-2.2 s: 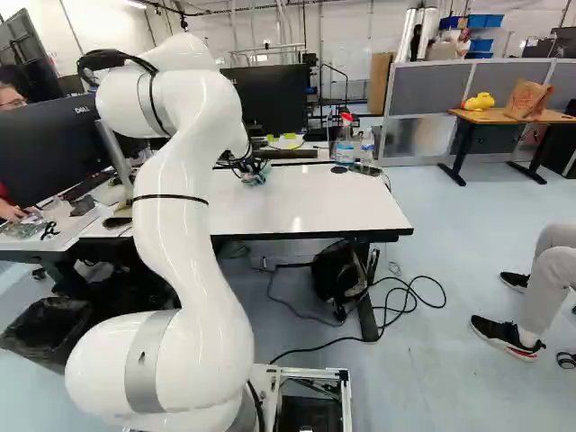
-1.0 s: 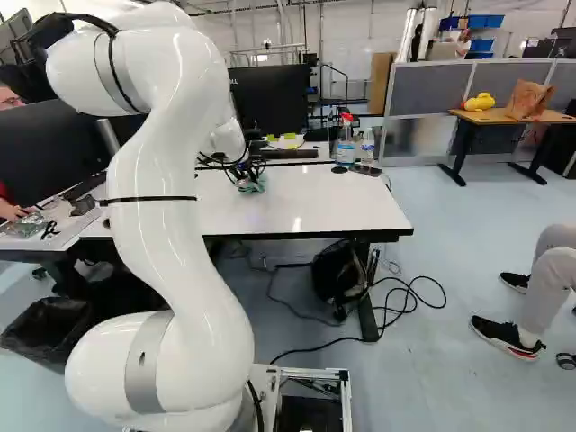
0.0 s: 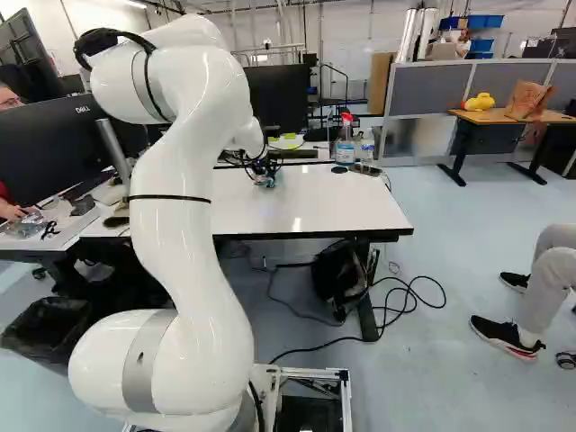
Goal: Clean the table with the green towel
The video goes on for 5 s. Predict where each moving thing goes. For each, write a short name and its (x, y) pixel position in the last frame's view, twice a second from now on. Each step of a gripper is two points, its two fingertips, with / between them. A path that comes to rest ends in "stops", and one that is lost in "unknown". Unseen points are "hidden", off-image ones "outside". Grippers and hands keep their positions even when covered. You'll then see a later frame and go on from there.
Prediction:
green towel: (267, 179) (267, 176) (261, 175) (254, 178) (252, 182) (255, 185) (257, 187) (258, 188) (264, 193) (268, 196) (269, 195)
robot's right gripper: (270, 181)/(275, 180) (269, 176)/(274, 176) (259, 176)/(264, 176) (251, 179)/(256, 178) (248, 184)/(254, 183) (254, 188)/(259, 187) (256, 187)/(262, 186) (255, 184)/(261, 184) (261, 189)/(267, 188) (267, 192)/(273, 192) (267, 192)/(273, 192)

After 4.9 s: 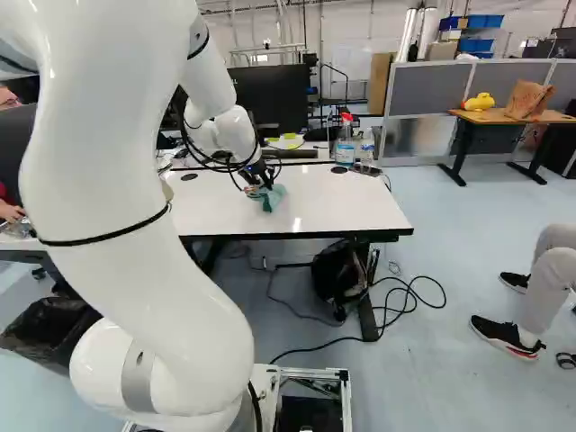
green towel: (268, 196) (272, 192) (285, 180) (296, 174) (303, 169) (305, 166) (305, 169) (301, 181) stops
robot's right gripper: (267, 192)/(273, 192) (270, 186)/(276, 186) (282, 173)/(289, 173) (295, 167)/(301, 167) (301, 162)/(307, 162) (302, 158)/(307, 158) (298, 156)/(311, 156) (289, 154)/(319, 155) (285, 155)/(315, 156) (274, 159)/(304, 159) (263, 163)/(295, 163)

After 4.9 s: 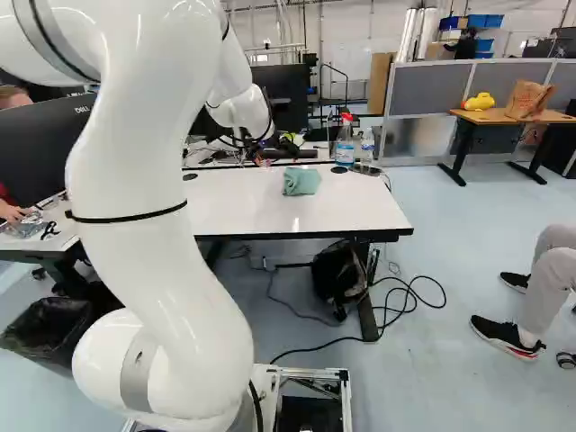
robot's right gripper: (265, 162)/(297, 162) (256, 167)/(288, 166) (250, 173)/(285, 172) (249, 179)/(286, 178) (249, 181)/(286, 180) (249, 183)/(286, 182) (250, 187)/(287, 186) (250, 192)/(287, 192) (249, 198)/(287, 198) (247, 203)/(286, 203) (246, 206)/(286, 206)

